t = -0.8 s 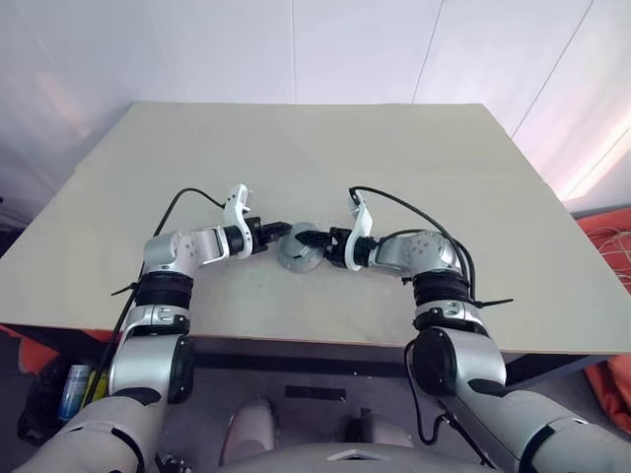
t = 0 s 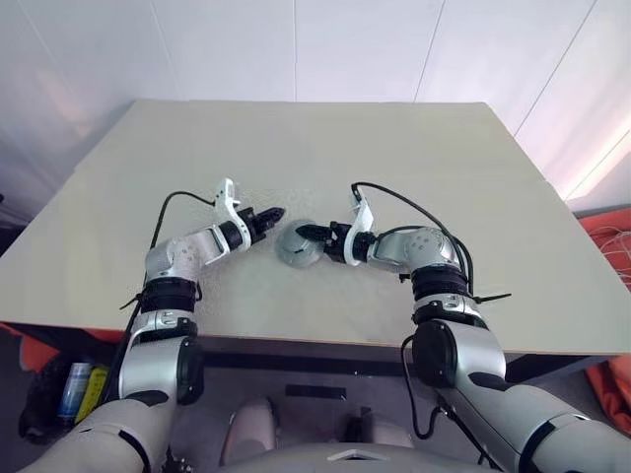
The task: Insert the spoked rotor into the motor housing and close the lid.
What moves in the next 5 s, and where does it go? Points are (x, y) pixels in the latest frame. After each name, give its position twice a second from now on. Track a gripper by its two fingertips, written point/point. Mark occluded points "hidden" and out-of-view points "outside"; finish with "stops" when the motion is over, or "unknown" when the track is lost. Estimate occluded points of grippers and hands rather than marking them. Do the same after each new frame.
round grey motor housing with lid: (300, 243) (303, 231) (315, 189) (316, 163) (301, 173) (289, 181) (289, 182) (289, 179) (288, 177) (274, 178) (242, 181)
left gripper: (285, 210)/(280, 217) (268, 193)/(264, 200) (258, 195)/(254, 203) (253, 187)/(250, 198) (266, 178)/(265, 200) (278, 171)/(278, 200) (283, 170)/(280, 197) (281, 169)/(278, 194) (280, 167)/(277, 193) (265, 168)/(264, 193) (232, 171)/(235, 195)
right gripper: (295, 231)/(301, 247) (301, 215)/(306, 235) (317, 174)/(320, 196) (320, 148)/(321, 171) (303, 156)/(307, 181) (290, 164)/(295, 188) (290, 165)/(295, 189) (290, 162)/(295, 186) (289, 160)/(295, 184) (303, 155)/(313, 186) (321, 154)/(332, 182)

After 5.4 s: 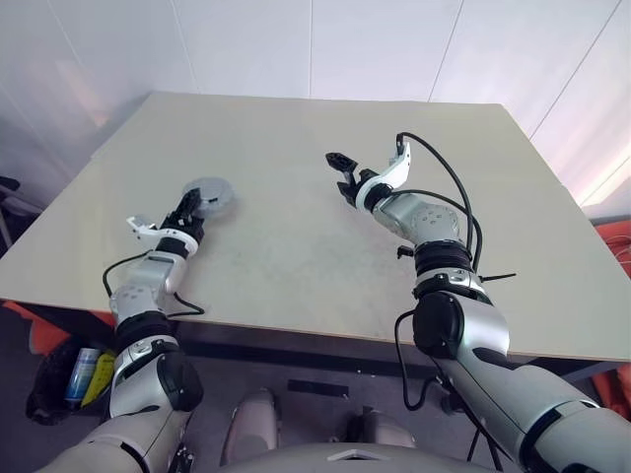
round grey motor housing with lid: (209, 198) (204, 205) (199, 210) (183, 216) (171, 218) (184, 212) (188, 211) stops
left gripper: (198, 188)/(203, 209) (193, 196)/(198, 215) (188, 199)/(193, 218) (156, 204)/(162, 225) (95, 207)/(105, 229) (97, 202)/(114, 225) (183, 203)/(203, 225) (268, 205)/(292, 225) (286, 207)/(311, 225) (291, 210)/(316, 229) (291, 209)/(316, 229)
right gripper: (325, 156)/(336, 183) (325, 156)/(336, 183) (325, 156)/(336, 184) (325, 161)/(336, 188) (322, 166)/(336, 192) (335, 168)/(345, 192) (375, 175)/(368, 198) (415, 182)/(392, 205) (411, 186)/(385, 208) stops

